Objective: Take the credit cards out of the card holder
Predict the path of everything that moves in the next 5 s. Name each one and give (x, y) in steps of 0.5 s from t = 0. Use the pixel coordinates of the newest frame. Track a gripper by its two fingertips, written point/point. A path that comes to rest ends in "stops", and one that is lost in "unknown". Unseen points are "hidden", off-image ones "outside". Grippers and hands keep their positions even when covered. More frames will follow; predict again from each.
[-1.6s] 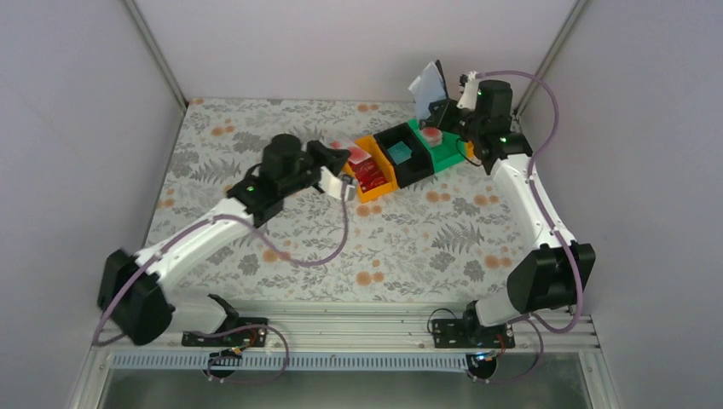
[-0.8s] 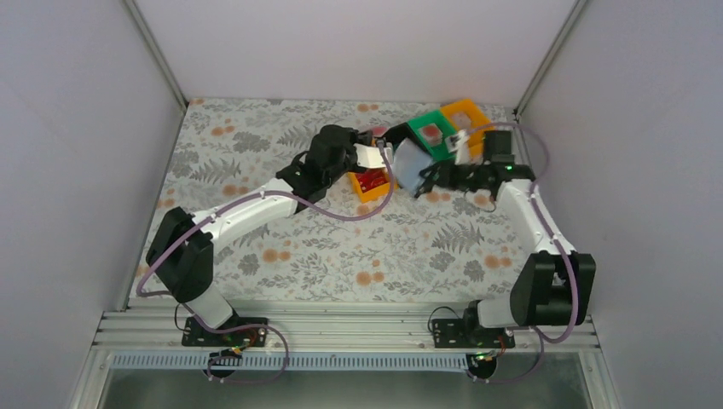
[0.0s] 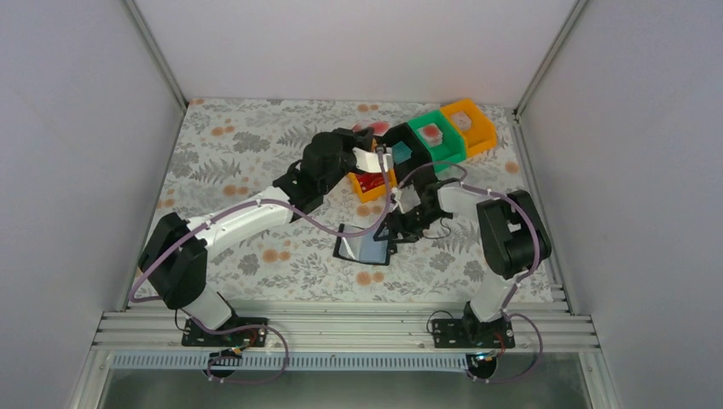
white card with red circles: (375, 129) (375, 127) (378, 126) (387, 131) (386, 141) (366, 145) (366, 132) (375, 90) (387, 67) (399, 62) (414, 70)
robot's left gripper: (373, 129)/(373, 130) (373, 139)/(373, 139) (379, 134)/(379, 134) (388, 136)/(385, 143) (346, 86)/(350, 123) (368, 148)/(366, 157) (358, 147)/(358, 149) (363, 94)/(363, 95) (377, 68)/(377, 69) (385, 75)/(385, 76) (353, 75)/(378, 92)
robot's right gripper: (375, 238)/(389, 242) (392, 153)/(420, 150) (390, 137)/(398, 135) (394, 138)/(395, 138) (389, 159)/(390, 158) (372, 151)/(373, 150) (374, 153)/(374, 152) (395, 110)/(411, 94) (388, 87)/(395, 76) (391, 77)/(392, 76) (417, 73)/(418, 74)

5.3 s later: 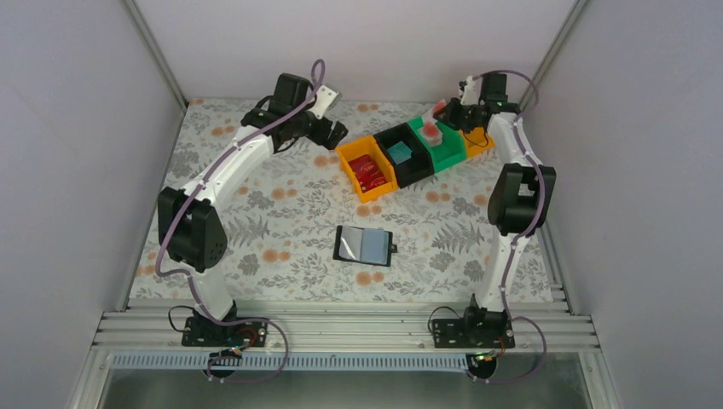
white card with red circles: (435, 112) (443, 106) (437, 116) (432, 124) (430, 130) (430, 132) (433, 128) (438, 120) (436, 117) (425, 111) (406, 136)
orange bin with red cards: (367, 168) (367, 168) (367, 168) (367, 168) (367, 168) (367, 168) (367, 168) (367, 168) (364, 167) (351, 161) (348, 159)
robot's left gripper: (320, 113)/(348, 132) (311, 128)/(337, 148) (311, 130)/(337, 150) (311, 131)/(337, 151) (312, 135)/(338, 155) (322, 132)/(343, 152) (351, 124)/(361, 148) (330, 132)/(358, 147) (317, 138)/(345, 152) (309, 129)/(336, 143) (307, 119)/(332, 135)
robot's right gripper: (435, 116)/(435, 116) (442, 108)/(443, 108) (436, 115)/(437, 115) (433, 118)/(434, 118) (430, 130)/(431, 130) (433, 148)/(434, 148) (445, 118)/(446, 118) (439, 121)/(440, 121) (436, 119)/(437, 119) (425, 114)/(426, 114) (409, 144)/(410, 143)

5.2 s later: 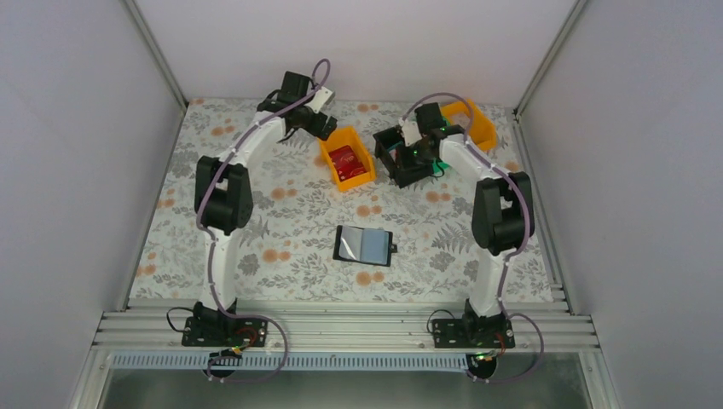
white card with red circles: (396, 151) (373, 148) (364, 127) (348, 138) (344, 136) (348, 123) (352, 117) (391, 119) (415, 124) (410, 136) (410, 140)
black bin with teal cards: (403, 155) (382, 154) (377, 154) stops
green bin: (436, 145) (420, 148) (416, 148) stops
orange bin with pale cards: (469, 127) (459, 138) (453, 141) hidden (452, 142) stops
robot's left gripper: (310, 111)/(335, 127) (300, 114)/(327, 131) (325, 96)/(334, 128) (335, 130)/(333, 148) (339, 143)/(339, 144) (343, 116)/(343, 117) (344, 116)/(344, 117) (301, 106)/(327, 127) (276, 123)/(305, 144) (271, 126)/(301, 145) (271, 128)/(300, 146)
robot's right gripper: (397, 162)/(398, 162) (370, 157)/(371, 156) (372, 130)/(373, 129) (344, 153)/(344, 152) (344, 164)/(351, 150) (353, 142)/(360, 122) (358, 121)/(358, 120) (405, 114)/(406, 115) (426, 119)/(426, 120) (415, 128)/(416, 129) (413, 129)/(413, 130)

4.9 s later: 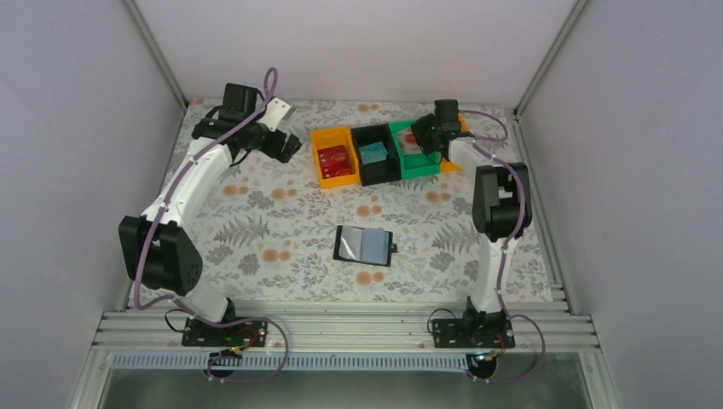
black card holder with blue sleeves: (364, 245) (364, 245) (364, 245) (364, 245) (364, 245) (363, 246) (360, 246) (354, 237) (353, 195) (354, 128) (358, 136)
robot's left gripper: (270, 127)/(300, 146) (271, 129)/(300, 147) (271, 129)/(300, 147) (274, 131)/(302, 149) (319, 197)/(338, 214) (327, 233)/(349, 241) (343, 233)/(360, 242) (347, 236)/(349, 237) (348, 188)/(350, 190) (340, 123)/(341, 126) (344, 134)/(345, 137)
robot's right gripper: (413, 130)/(413, 131) (411, 131)/(411, 132) (409, 127)/(414, 140) (409, 116)/(418, 128) (379, 206)/(395, 209) (376, 241)/(390, 243) (368, 237)/(378, 239) (363, 231)/(370, 232) (381, 169)/(393, 169) (379, 132)/(388, 112) (387, 149)/(394, 113)

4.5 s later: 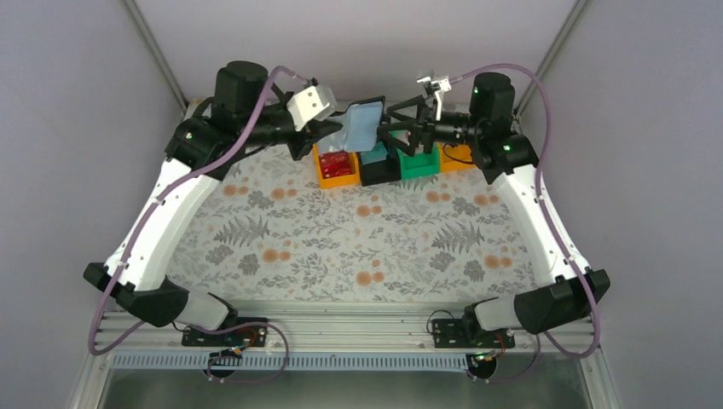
black card holder with blue sleeves: (354, 128) (357, 136) (361, 144) (363, 148) (359, 146) (354, 140) (354, 132) (355, 136) (352, 140) (351, 140) (349, 133)
robot's left gripper: (340, 122)/(341, 126) (345, 133)/(345, 137) (344, 138)/(344, 142) (348, 140)/(348, 143) (346, 138)/(346, 142) (343, 130)/(352, 172) (346, 135)/(352, 152) (345, 148)/(345, 150) (345, 153)/(345, 155) (345, 155)/(345, 157) (338, 130)/(349, 167)
robot's right gripper: (379, 131)/(388, 111) (387, 149)/(394, 113) (392, 151)/(397, 118) (374, 152)/(376, 134) (361, 147)/(362, 144) (359, 140)/(360, 137) (357, 136)/(358, 133) (381, 144)/(385, 126) (381, 142)/(383, 128) (360, 145)/(362, 135) (354, 134)/(355, 132)

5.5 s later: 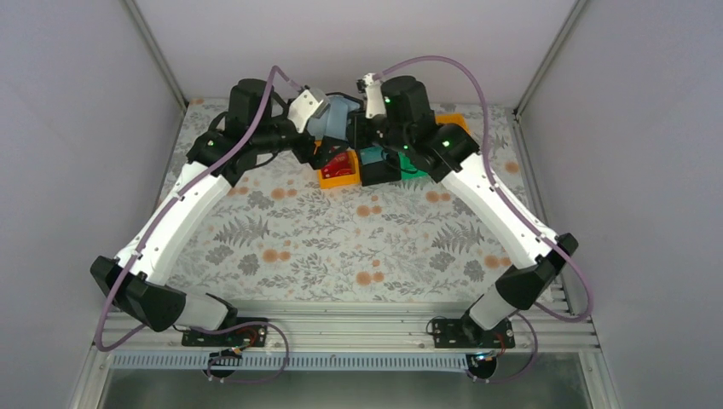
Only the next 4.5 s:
black card holder with blue sleeves: (336, 119) (330, 126) (335, 134) (340, 141) (346, 148) (344, 149) (342, 148) (331, 138) stops
robot's left gripper: (325, 115)/(348, 145) (306, 117)/(329, 138) (307, 122)/(327, 147) (305, 126)/(323, 161) (320, 133)/(331, 163) (329, 158)/(329, 161) (331, 161)/(331, 163) (324, 152)/(325, 154) (319, 147)/(319, 150) (321, 155)/(321, 158)
robot's right gripper: (338, 121)/(342, 121) (338, 129)/(341, 128) (348, 133)/(350, 131) (362, 129)/(364, 127) (359, 149)/(360, 147) (357, 152)/(358, 149) (355, 151)/(356, 148) (384, 127)/(395, 113) (360, 149)/(364, 136) (355, 147)/(360, 130)

